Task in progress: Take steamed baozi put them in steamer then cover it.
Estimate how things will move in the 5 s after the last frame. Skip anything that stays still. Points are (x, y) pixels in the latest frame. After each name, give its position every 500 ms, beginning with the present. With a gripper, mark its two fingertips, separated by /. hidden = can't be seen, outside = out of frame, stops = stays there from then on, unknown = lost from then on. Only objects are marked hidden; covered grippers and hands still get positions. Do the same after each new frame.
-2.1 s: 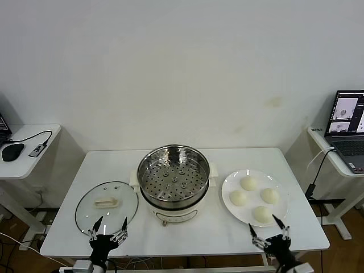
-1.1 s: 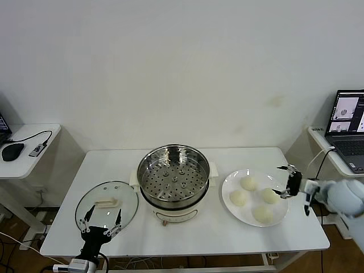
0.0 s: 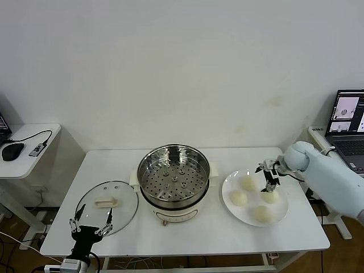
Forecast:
white baozi: (249, 183) (249, 183) (249, 183) (250, 179) (242, 156) (213, 142) (192, 148) (176, 159) (175, 161) stops
robot's left gripper: (86, 204)/(112, 208) (85, 203)/(111, 207) (84, 203)/(110, 207) (84, 203)/(110, 207) (87, 204)/(113, 208) (88, 207)/(113, 209) (85, 207)/(110, 207) (82, 205)/(108, 205) (79, 203)/(105, 203) (76, 203)/(103, 203) (74, 203)/(101, 203)
robot's right gripper: (258, 173)/(262, 192) (252, 174)/(257, 192) (250, 177)/(254, 190) (252, 176)/(255, 187) (246, 153)/(249, 164) (213, 133)/(219, 145) (181, 146)/(191, 156) (172, 154)/(183, 160) (168, 158)/(183, 164) (169, 146)/(187, 156) (206, 139)/(217, 159)

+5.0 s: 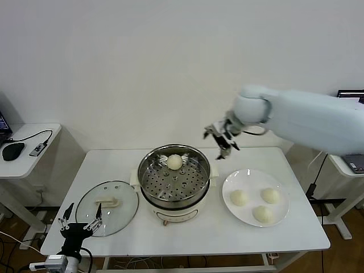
white baozi: (238, 197) (238, 197) (238, 197) (238, 197) (238, 197) (241, 195) (243, 174) (221, 165) (185, 169) (156, 173) (156, 175)
robot's left gripper: (74, 203)/(101, 203) (75, 202)/(102, 202) (71, 202)/(98, 202) (69, 200)/(97, 201) (67, 200)/(96, 201) (67, 199)/(96, 200) (72, 197)/(100, 198) (73, 195)/(101, 196) (71, 195)/(99, 196) stops
robot's right gripper: (206, 139)/(217, 159) (246, 169)/(253, 191) (252, 183)/(257, 204) (245, 188)/(250, 208) (240, 190)/(244, 206) (241, 193)/(244, 206) (249, 173)/(252, 187) (223, 144)/(225, 159) (177, 152)/(179, 167) (159, 166)/(159, 181) (158, 167)/(158, 183)

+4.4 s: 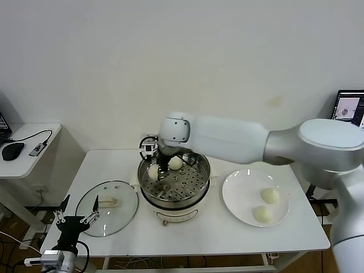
white baozi: (262, 214) (262, 214) (262, 214) (262, 214) (262, 214) (262, 214) (262, 214) (262, 214) (262, 206) (256, 177) (227, 152)
robot's right gripper: (160, 165)/(161, 179) (158, 168)/(158, 182) (163, 159)/(164, 179) (207, 153)/(211, 174) (254, 178)/(261, 200) (264, 196)/(271, 218) (265, 204)/(272, 225) (264, 207)/(268, 223) (265, 205)/(268, 219) (262, 172)/(264, 186) (231, 141)/(236, 156)

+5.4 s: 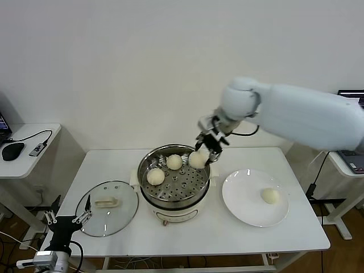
white baozi: (198, 159) (181, 177) (179, 181) (177, 186) (175, 191) stops
white baozi: (270, 196) (270, 196) (270, 196) (270, 196) (270, 196) (270, 196) (270, 196) (270, 196) (270, 196) (271, 194) (266, 180)
robot's left gripper: (61, 195)/(90, 195) (60, 195)/(89, 194) (58, 195)/(88, 194) (58, 195)/(87, 194) (58, 193)/(87, 192) (63, 190)/(92, 190) (70, 191)/(98, 192) (68, 193)/(96, 194) stops
robot's right gripper: (200, 151)/(208, 165) (178, 171)/(191, 180) (173, 181)/(187, 188) (168, 186)/(186, 193) (168, 176)/(189, 186) (205, 151)/(220, 168) (254, 161)/(262, 182) (271, 180)/(277, 199) (272, 186)/(276, 204) (272, 190)/(275, 203) (272, 182)/(274, 195)

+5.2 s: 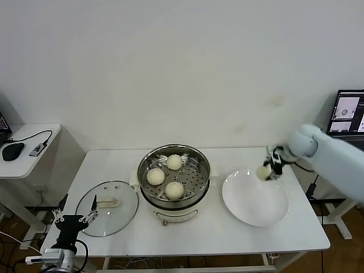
white baozi: (264, 172) (226, 153) (197, 159) (192, 172) (193, 175) stops
robot's left gripper: (68, 194)/(96, 195) (73, 194)/(101, 195) (71, 194)/(98, 195) (71, 195)/(98, 196) (70, 194)/(98, 195) (70, 193)/(98, 194) (72, 193)/(99, 194) (77, 195)/(104, 195) (81, 191)/(104, 201) (92, 192)/(103, 207) (99, 186)/(104, 200)
robot's right gripper: (267, 171)/(269, 183) (233, 144)/(234, 158) (200, 151)/(200, 165) (194, 165)/(194, 179) (196, 163)/(196, 182) (197, 155)/(196, 176) (201, 148)/(193, 169) (231, 136)/(212, 153) (288, 172)/(263, 178) (323, 202)/(296, 202) (335, 214)/(307, 212)

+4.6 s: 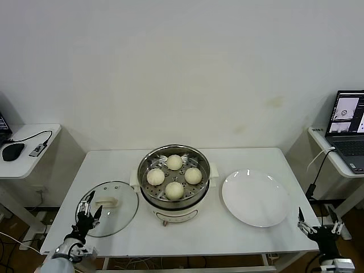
glass lid with cream handle: (107, 208) (107, 208) (107, 208) (107, 208) (103, 205) (88, 192) (106, 179) (136, 171) (161, 168) (172, 170) (174, 172)
robot's left gripper: (94, 191)/(102, 206) (100, 184)/(105, 199) (103, 181)/(107, 196) (104, 185)/(106, 193) (101, 187)/(102, 189) (85, 175)/(86, 176) (85, 155)/(87, 156) (126, 147)/(127, 148) (155, 144)/(156, 146) (167, 146)/(167, 147) (172, 149)/(172, 150)
robot's right gripper: (327, 205)/(299, 205) (337, 216)/(308, 214) (338, 220)/(308, 218) (335, 220)/(306, 219) (333, 220)/(304, 219) (325, 217)/(298, 218) (314, 217)/(287, 219) (303, 219)/(278, 221) (296, 222)/(272, 224) (293, 223)/(269, 226) (292, 224)/(268, 226)

